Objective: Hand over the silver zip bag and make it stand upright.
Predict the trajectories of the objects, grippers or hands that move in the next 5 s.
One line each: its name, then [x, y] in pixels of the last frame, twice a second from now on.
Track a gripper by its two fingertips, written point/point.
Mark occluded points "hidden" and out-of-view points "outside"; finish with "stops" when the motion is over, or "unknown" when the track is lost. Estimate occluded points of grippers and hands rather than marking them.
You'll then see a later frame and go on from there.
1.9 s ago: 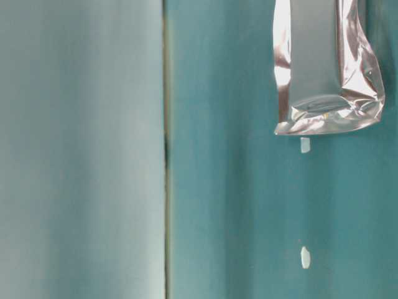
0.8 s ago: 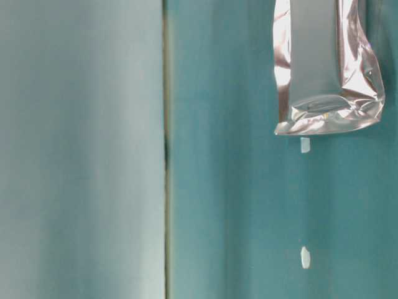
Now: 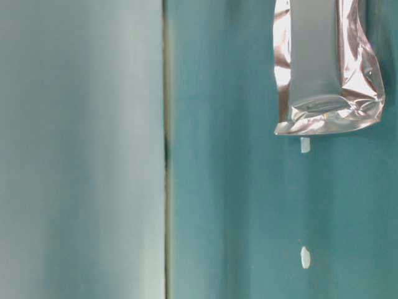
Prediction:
silver zip bag: [323, 62] [323, 62] [319, 64] [317, 63] [270, 35] [200, 15] [173, 61] [169, 96] [176, 115] [188, 120] [192, 123]
left gripper: outside outside outside outside outside outside [115, 27]/[113, 29] [119, 82]/[117, 84] [129, 110]/[126, 111] [144, 116]/[142, 117] [151, 120]/[149, 121]
right gripper: outside outside outside outside outside outside outside outside outside [160, 285]/[150, 268] [198, 241]/[181, 234]

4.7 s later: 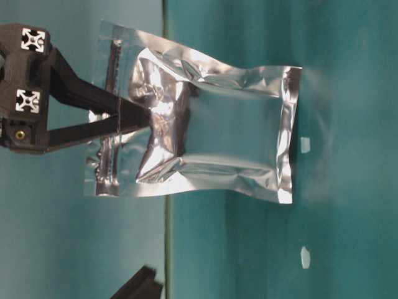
silver zip bag: [192, 121] [192, 125] [193, 126] [194, 126] [194, 126] [191, 123] [186, 130] stops
left gripper: [150, 117]/[148, 118] [152, 122]/[150, 123] [153, 125]/[151, 125] [154, 125]/[152, 126] [155, 125]/[153, 126] [166, 120]/[149, 126] [87, 83]/[70, 94] outside outside outside outside
right gripper: [160, 285]/[150, 268] [222, 212]/[202, 212] [261, 161]/[238, 170] [264, 143]/[249, 150] [266, 126]/[261, 130] [265, 126]/[261, 130] [262, 130]/[259, 133] [262, 132]/[258, 135] [263, 132]/[260, 135] [265, 132]/[262, 135] [267, 131]/[263, 135]

